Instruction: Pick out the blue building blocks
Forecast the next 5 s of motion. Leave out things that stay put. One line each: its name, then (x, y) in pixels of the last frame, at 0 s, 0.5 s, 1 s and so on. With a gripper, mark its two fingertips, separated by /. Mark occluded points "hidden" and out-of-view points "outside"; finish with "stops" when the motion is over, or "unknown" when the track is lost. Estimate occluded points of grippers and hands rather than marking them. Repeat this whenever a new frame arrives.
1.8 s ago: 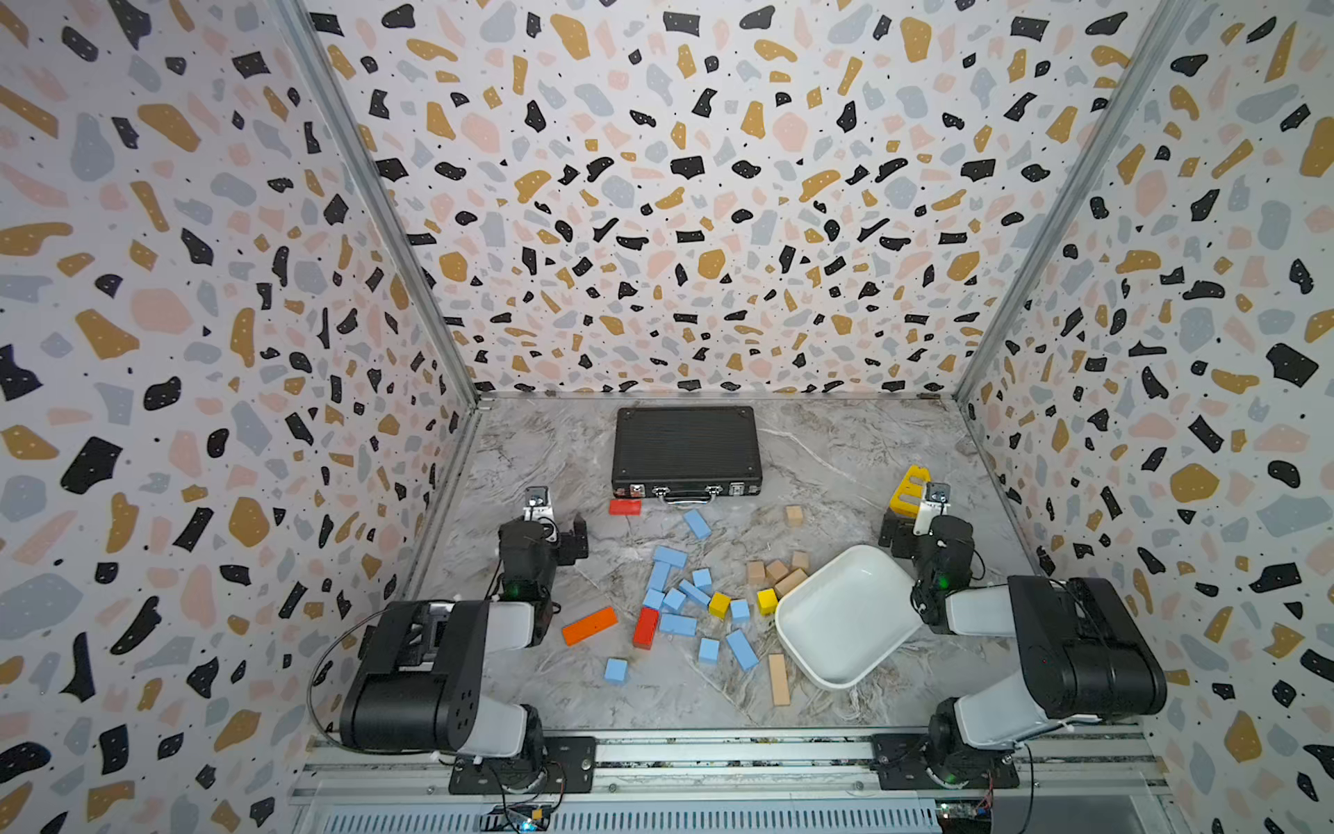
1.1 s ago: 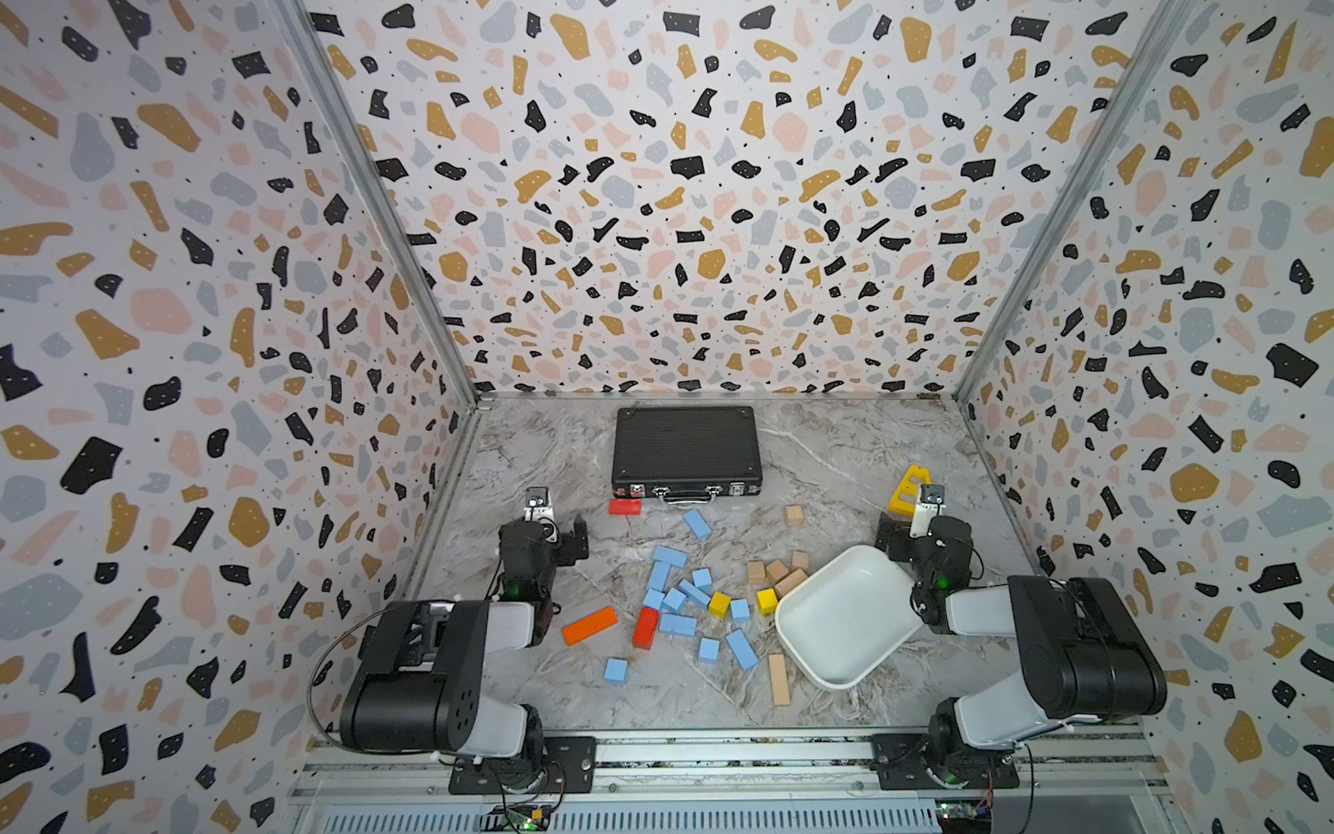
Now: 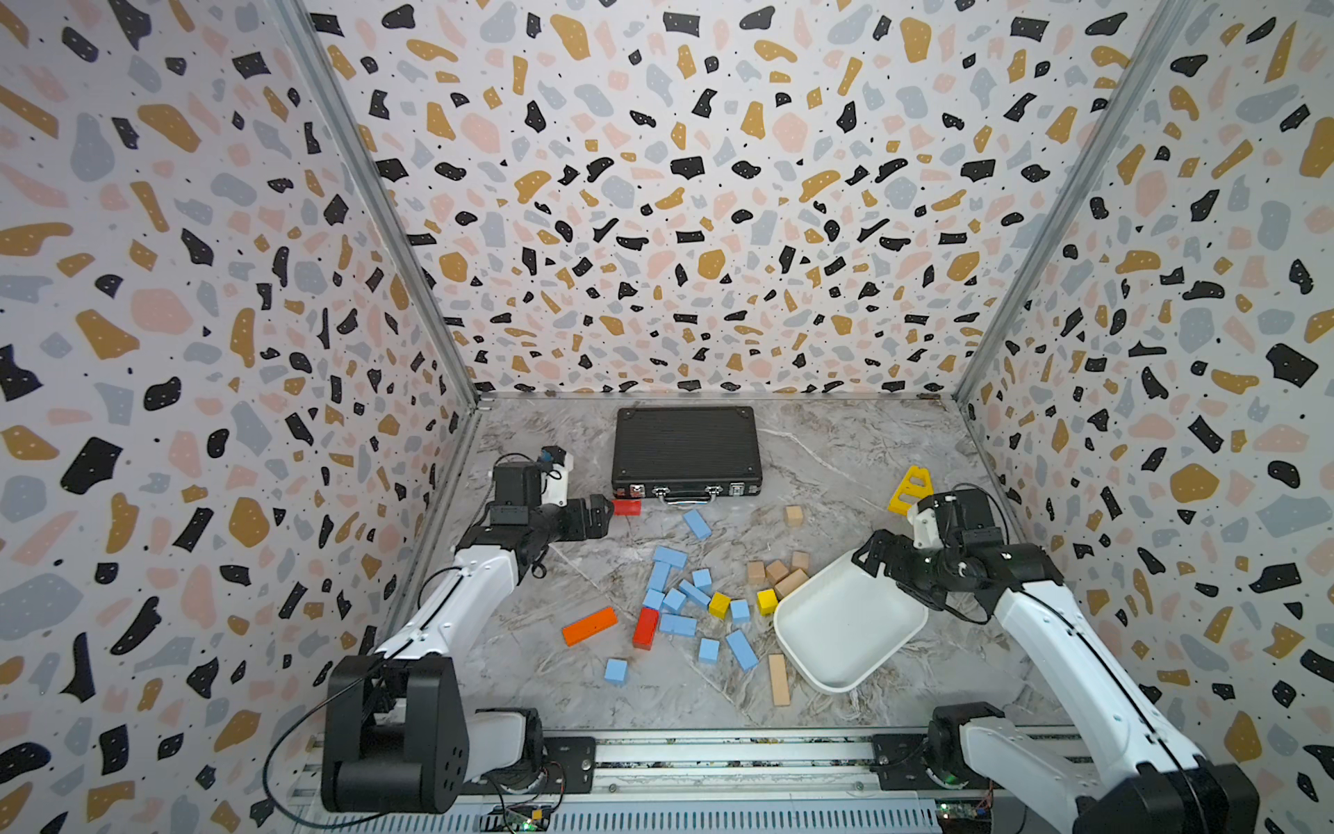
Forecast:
white rectangular tray: (850, 617) (850, 617) (842, 611) (842, 611) (854, 610) (865, 605) (875, 582) (867, 571) stops
right gripper: (855, 561)/(878, 536) (830, 573)/(848, 557) (827, 563)/(844, 550) (814, 556)/(829, 552) (813, 556)/(827, 551) (815, 553)/(827, 546) (809, 546)/(823, 542) (803, 530)/(817, 528) (780, 546)/(801, 551) (752, 592)/(773, 587) (730, 615)/(750, 607)

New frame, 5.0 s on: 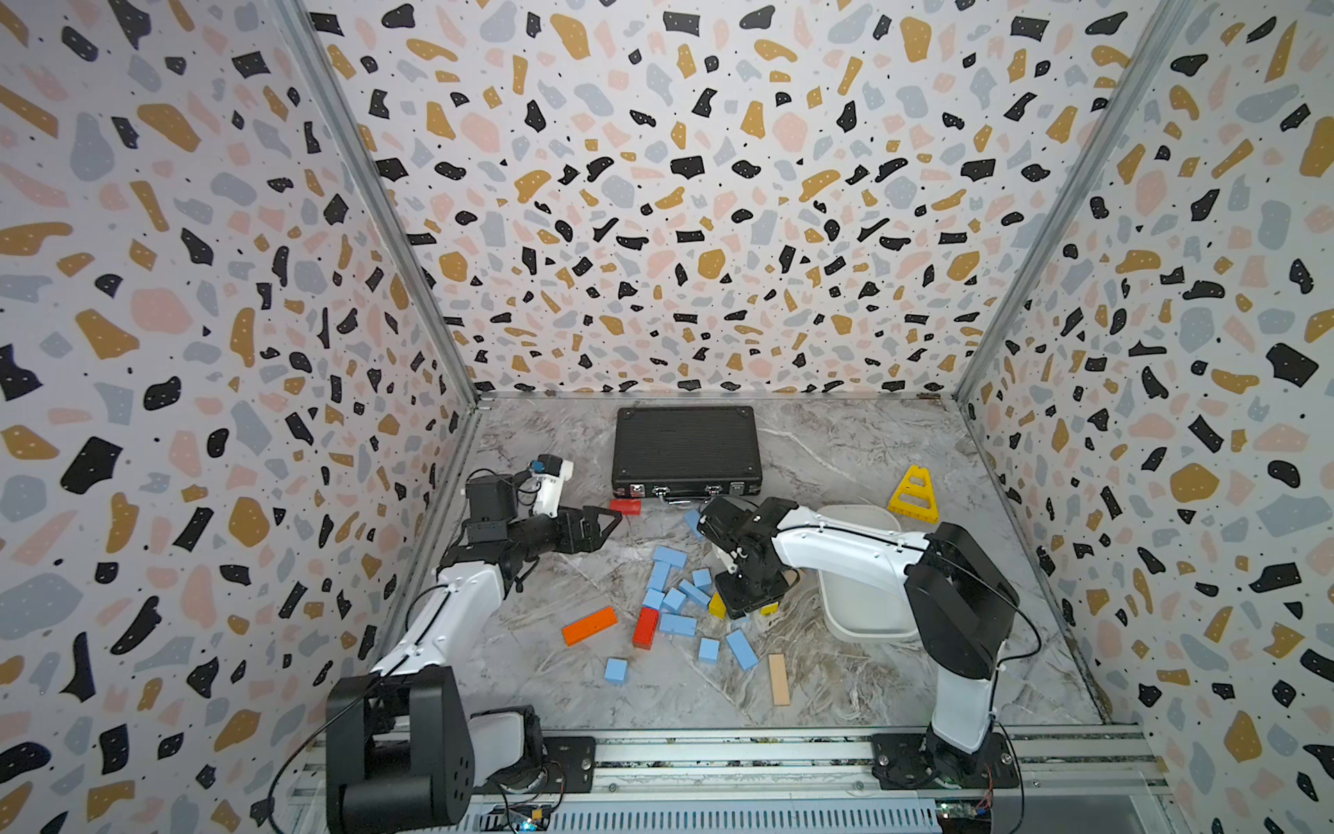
small blue cube: hidden hidden (853, 521) (844, 536) (833, 546) (828, 545) hidden (827, 544) stops
long blue block: (742, 648) (742, 648) (742, 648) (742, 648) (742, 648) (742, 648) (742, 648) (742, 648) (742, 648) (742, 642) (819, 580)
left gripper: (621, 515)/(600, 548) (621, 515)/(600, 548) (646, 531)/(618, 562) (663, 545)/(628, 574) (662, 546)/(627, 577) (657, 543)/(625, 573) (634, 534)/(606, 565) (627, 536)/(596, 569) (626, 535)/(594, 568) (629, 534)/(596, 567) (657, 552)/(620, 582)
right gripper: (730, 615)/(750, 607) (725, 608)/(746, 601) (795, 555)/(817, 550) (833, 534)/(856, 531) (823, 542)/(847, 539) (813, 535)/(839, 533) (776, 585)/(802, 578) (739, 637)/(764, 627) (732, 649)/(754, 640) (730, 642)/(751, 634) (806, 578)/(830, 572)

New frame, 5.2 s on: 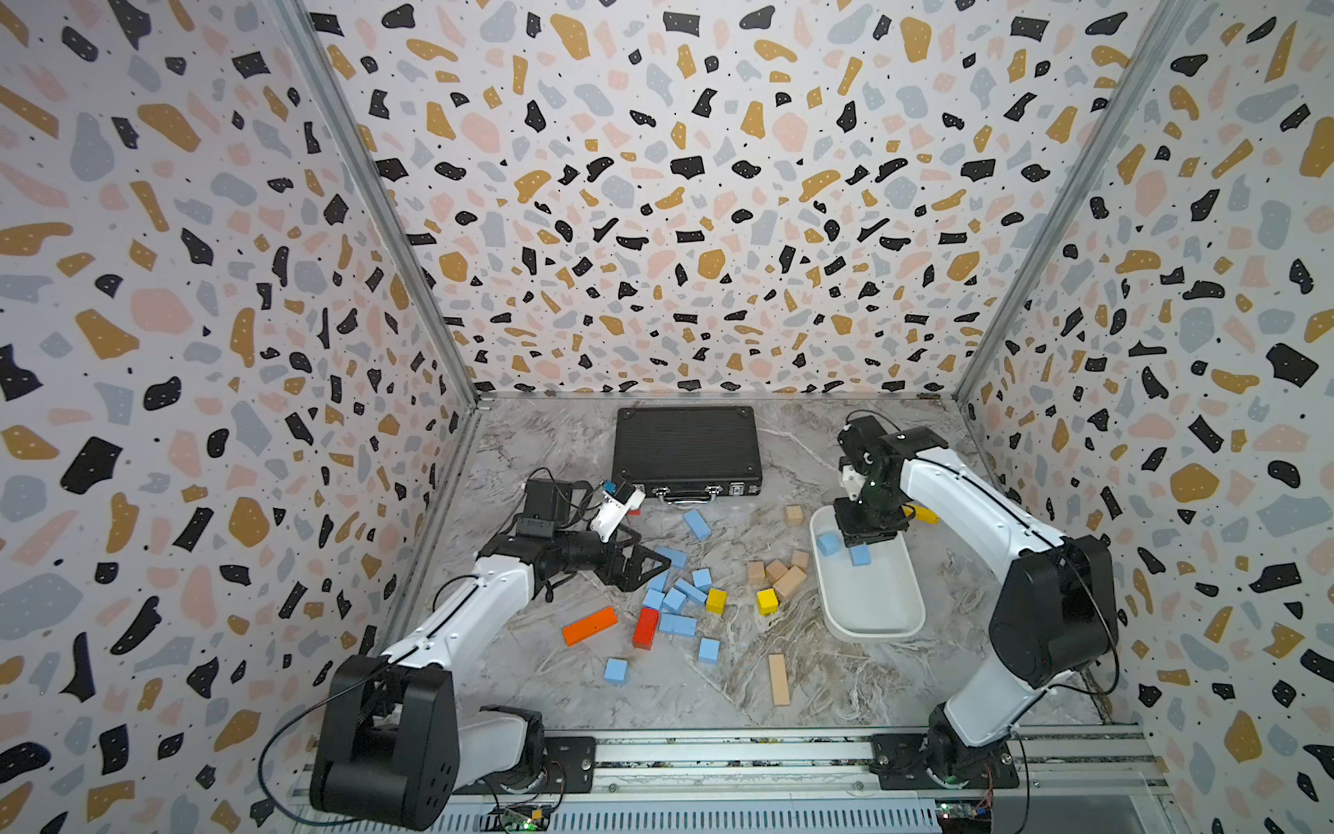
left gripper: (671, 561)/(632, 590) (669, 563)/(632, 592) (669, 563)/(632, 592) (669, 563)/(632, 592) (668, 563)/(632, 591) (652, 586)/(609, 611) (632, 620)/(578, 641) (632, 630)/(575, 651) (632, 630)/(575, 651) (632, 630)/(575, 651) (640, 619)/(585, 640)
right gripper: (844, 546)/(869, 542) (850, 548)/(875, 544) (843, 548)/(867, 544) (835, 555)/(861, 550) (828, 547)/(857, 543) (789, 577)/(817, 578) (734, 627)/(762, 636) (713, 639)/(735, 655) (703, 644)/(711, 669) (698, 644)/(702, 669) (706, 619)/(712, 643)

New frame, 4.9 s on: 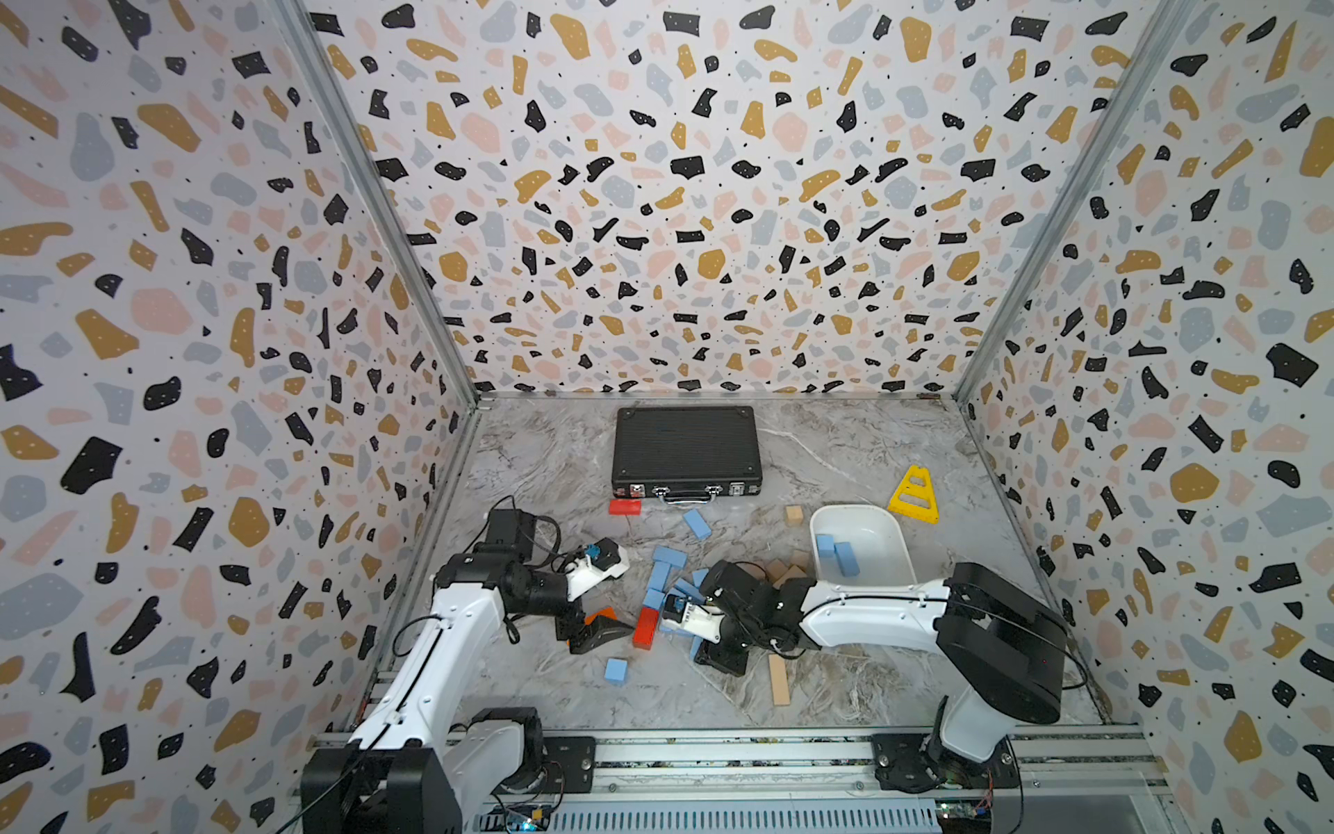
small blue cube: (696, 646) (753, 555) hidden hidden hidden hidden (865, 546) hidden hidden hidden hidden
left gripper: (634, 630)/(577, 651) (667, 573)/(617, 596) (711, 544)/(669, 565) (704, 559)/(665, 584) (702, 563)/(662, 588) (681, 549)/(645, 577) (630, 519)/(607, 552) (624, 517)/(601, 552) stops
right gripper: (696, 636)/(698, 661) (746, 553)/(767, 571) (853, 540)/(863, 557) (855, 546)/(865, 563) (852, 544)/(864, 560) (845, 530)/(858, 547) (808, 511)/(825, 530) (761, 514)/(778, 530) (714, 516)/(732, 531) (687, 517)/(705, 532) (690, 518)/(707, 533)

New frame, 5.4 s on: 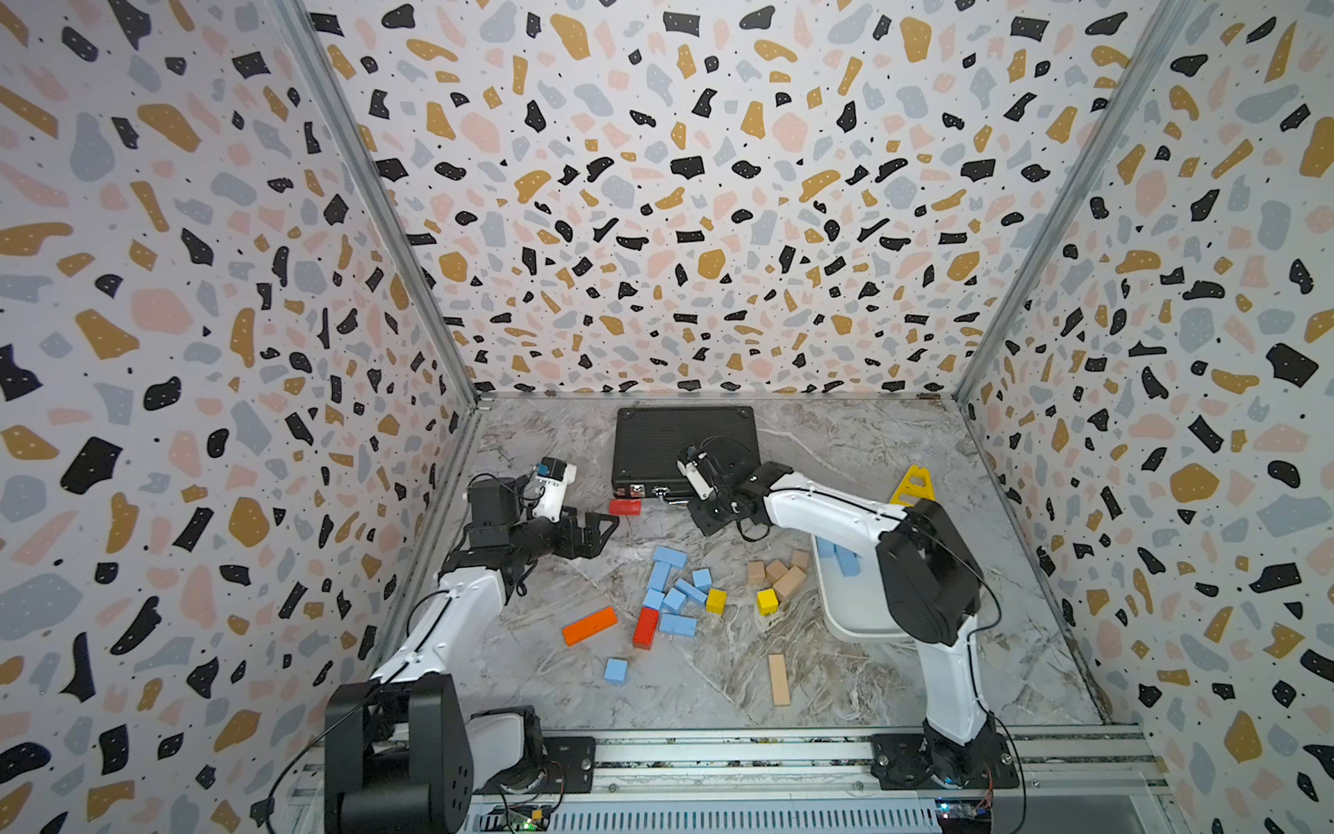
left gripper: (619, 519)/(596, 555) (654, 534)/(623, 568) (673, 545)/(637, 576) (675, 546)/(638, 578) (675, 546)/(638, 578) (673, 546)/(636, 578) (653, 537)/(624, 569) (630, 523)/(609, 557) stops
right gripper: (692, 519)/(709, 534) (782, 531)/(800, 541) (853, 569)/(877, 572) (867, 579)/(893, 579) (865, 573)/(894, 573) (865, 565)/(895, 565) (817, 551)/(843, 555) (721, 544)/(742, 555) (687, 556)/(709, 568) (684, 567)/(707, 578) (685, 571)/(707, 582)

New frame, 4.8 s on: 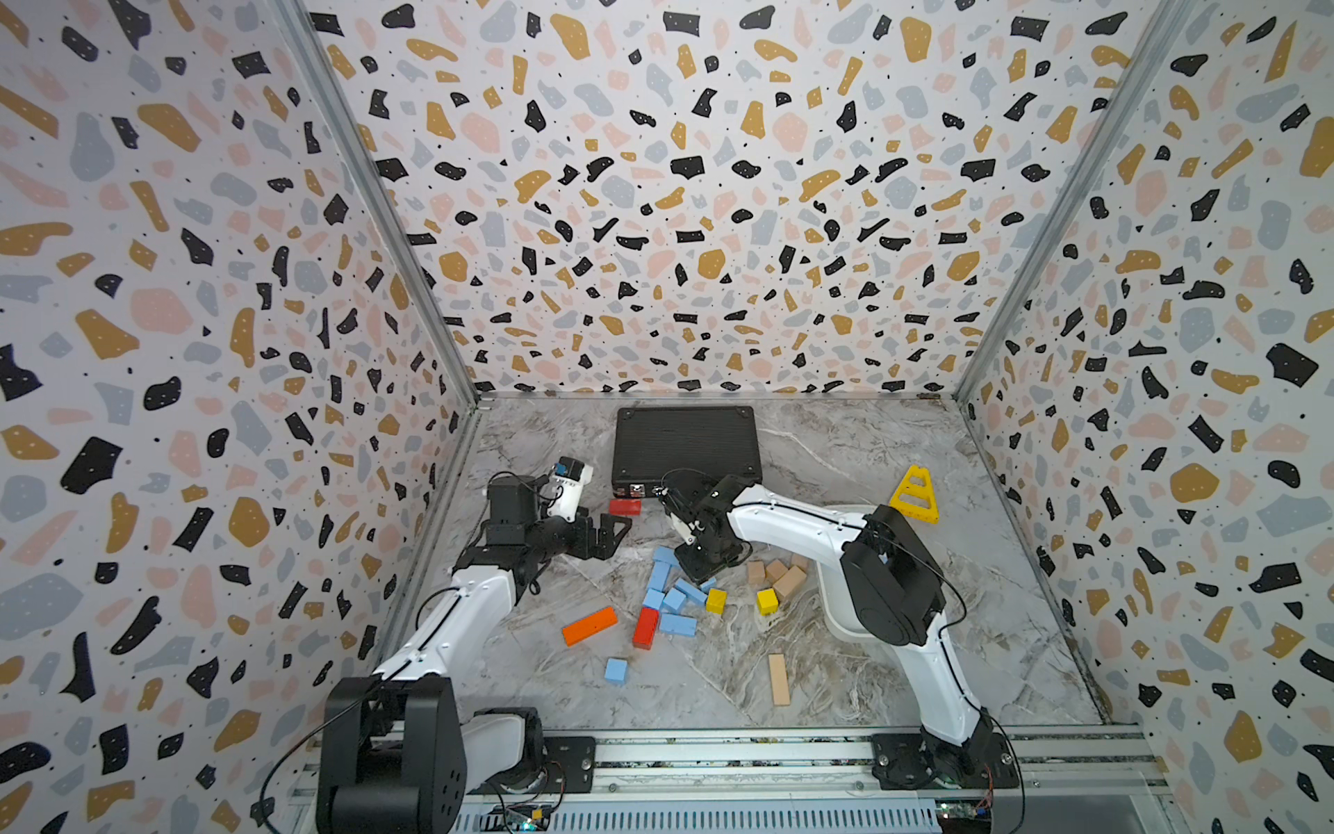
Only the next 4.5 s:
small blue cube: (700, 578) (700, 578) (700, 578) hidden hidden (865, 584) stops
left gripper: (632, 523)/(609, 557) (632, 523)/(609, 557) (635, 524)/(611, 557) (640, 525)/(615, 559) (700, 567)/(661, 594) (704, 566)/(665, 592) (699, 566)/(662, 592) (687, 556)/(651, 584) (666, 539)/(632, 570) (616, 518)/(592, 553)
right gripper: (684, 569)/(707, 582) (686, 573)/(709, 582) (689, 573)/(709, 582) (692, 573)/(713, 582) (809, 536)/(830, 542) (853, 570)/(877, 571) (853, 576)/(878, 576) (842, 562)/(867, 564) (823, 538)/(848, 541) (739, 550)/(762, 559)

